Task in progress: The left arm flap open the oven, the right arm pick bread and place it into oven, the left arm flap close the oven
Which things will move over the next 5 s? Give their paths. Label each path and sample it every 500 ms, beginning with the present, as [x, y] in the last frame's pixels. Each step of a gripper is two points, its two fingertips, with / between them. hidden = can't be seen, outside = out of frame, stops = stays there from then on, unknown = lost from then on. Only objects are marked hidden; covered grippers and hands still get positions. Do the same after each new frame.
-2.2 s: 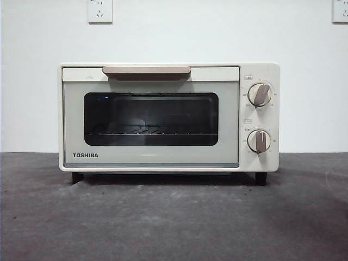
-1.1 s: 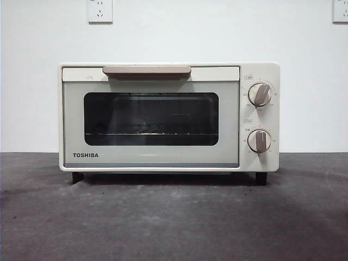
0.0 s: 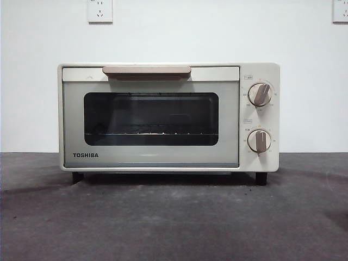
golden bread: hidden hidden hidden hidden hidden hidden hidden hidden [342, 130] [338, 67] hidden

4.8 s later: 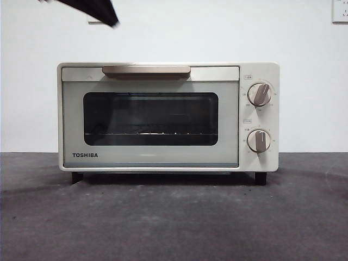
cream oven door with glass window and brown handle: [151, 117] [151, 117] [151, 117] [150, 116] [147, 118] [144, 130] [142, 149] [142, 165] [143, 175] [144, 179] [144, 179]
golden bread: hidden hidden hidden hidden hidden hidden hidden hidden [321, 12] [253, 59] [191, 108]
left gripper: [113, 27]/[119, 23] [132, 58]/[137, 54] [138, 68]/[144, 64] [138, 70]/[144, 66] [141, 83]/[147, 78] [121, 118]/[128, 112] [108, 162]/[115, 155] [93, 169]/[99, 162] [72, 91]/[80, 84] [42, 28]/[50, 21] outside
right gripper: outside outside outside outside outside outside outside outside outside [229, 51]/[273, 60] [177, 100]/[206, 110]

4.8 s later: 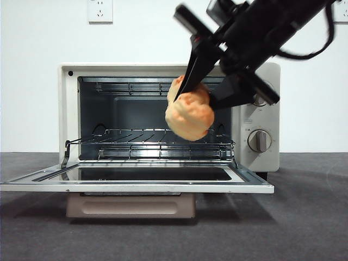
cream oven door with glass window and brown handle: [144, 179] [144, 179] [144, 179] [144, 179] [144, 179] [144, 179] [144, 179] [144, 179] [144, 177] [145, 144] [149, 119]
golden bread: [189, 109] [194, 107] [196, 108] [194, 118] [190, 125] [190, 125] [190, 125] [190, 125] [191, 124] [191, 118] [190, 118]
left gripper: outside outside outside outside outside [37, 52]/[44, 46] [29, 99]/[35, 94] outside [5, 206]/[12, 199] [36, 164]/[40, 159] [67, 102]/[68, 99]
right gripper: [174, 102]/[206, 110] [182, 97]/[207, 109] [187, 97]/[208, 111] [180, 102]/[207, 121] [175, 90]/[214, 116] [247, 11]/[299, 55] outside outside outside outside outside

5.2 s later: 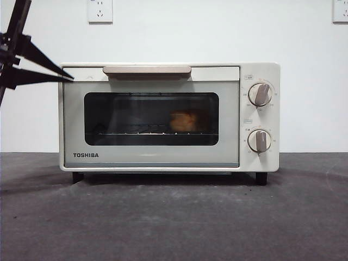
left gripper: [73, 82]/[75, 78] [80, 48]/[81, 45] [46, 13]/[49, 9] outside outside outside outside outside outside outside outside

